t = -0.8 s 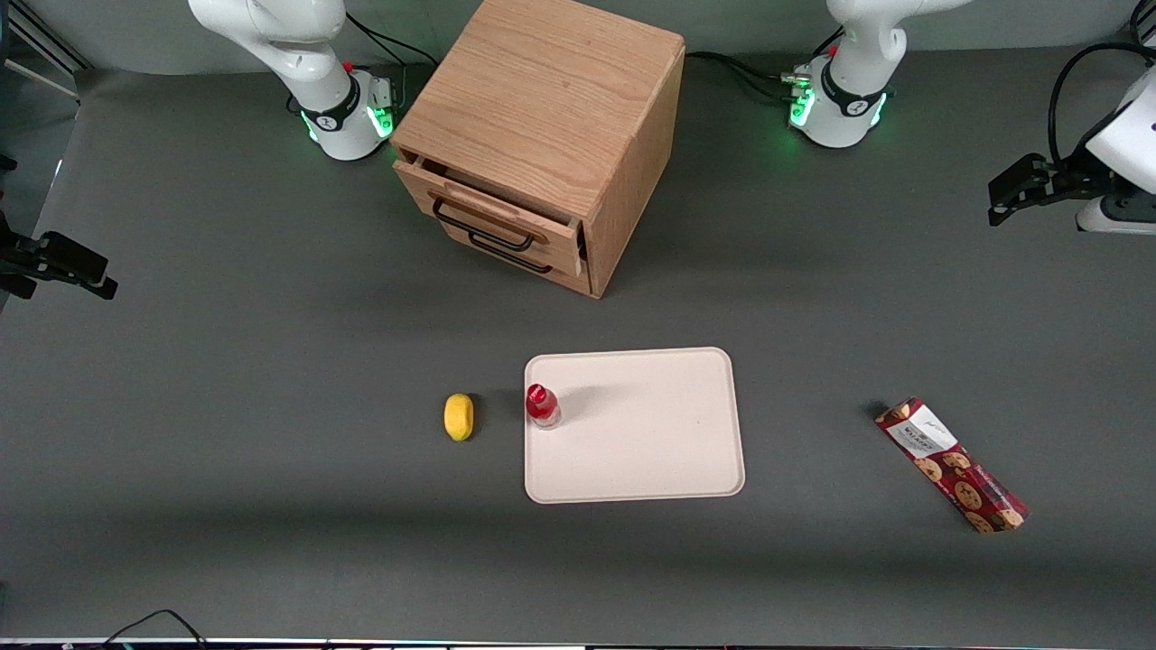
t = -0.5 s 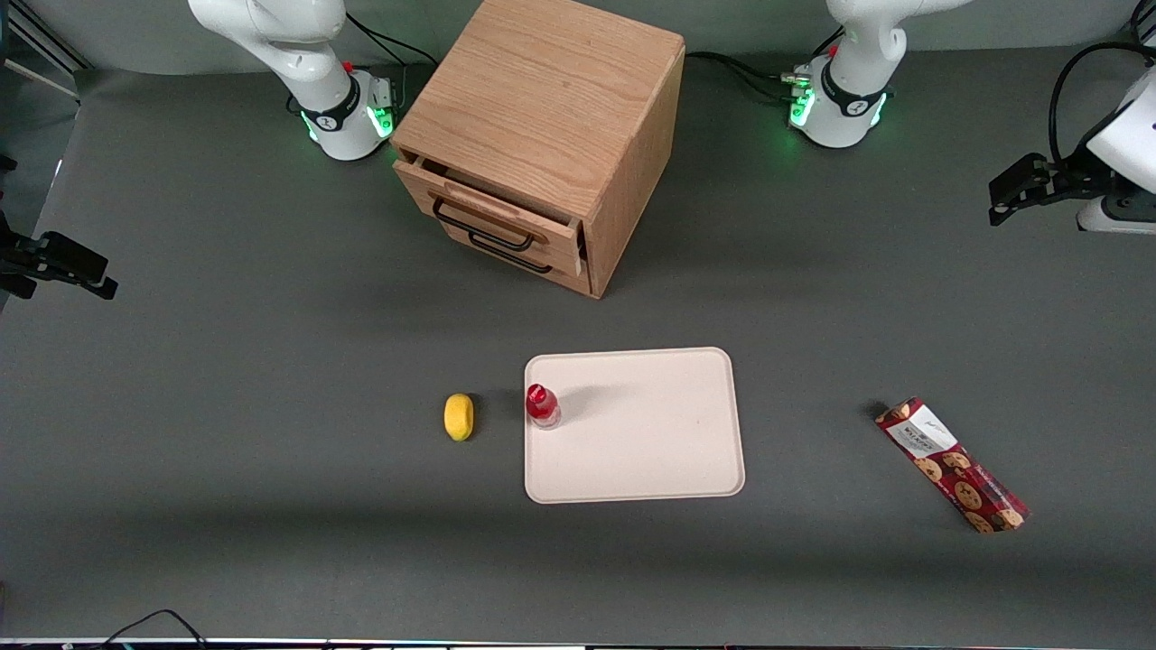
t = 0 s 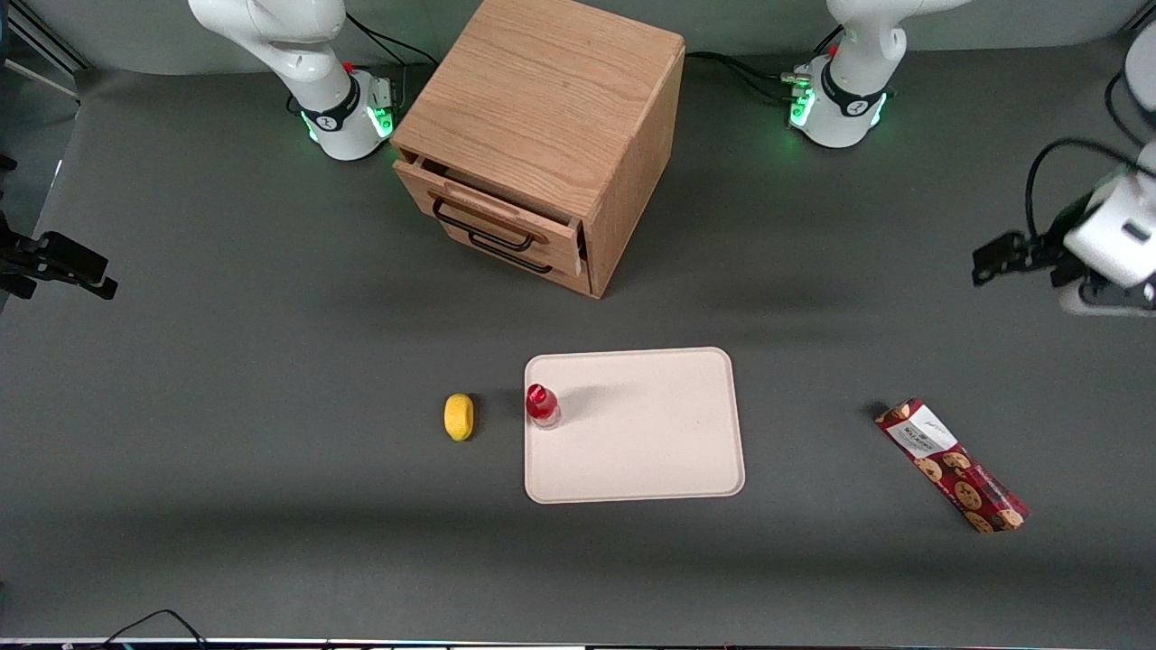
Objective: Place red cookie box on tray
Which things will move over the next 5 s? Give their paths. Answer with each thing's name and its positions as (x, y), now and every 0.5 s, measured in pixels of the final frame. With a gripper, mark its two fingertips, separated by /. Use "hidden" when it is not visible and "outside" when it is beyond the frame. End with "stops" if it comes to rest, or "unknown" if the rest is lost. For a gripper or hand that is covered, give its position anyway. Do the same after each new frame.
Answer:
red cookie box: (952, 466) (952, 466) (950, 467) (948, 468) (950, 467) (976, 435) (860, 394) (747, 421) (725, 421) (713, 421) (713, 421)
gripper: (977, 280)/(1049, 281) (967, 405)/(1025, 391) (943, 473)/(989, 452) (934, 473)/(960, 458) (941, 469)/(946, 466) (973, 433)/(978, 433) (848, 395)/(854, 395) (742, 424)/(747, 424) (716, 430)/(720, 429) (706, 423)/(719, 423) (697, 436)/(750, 432)

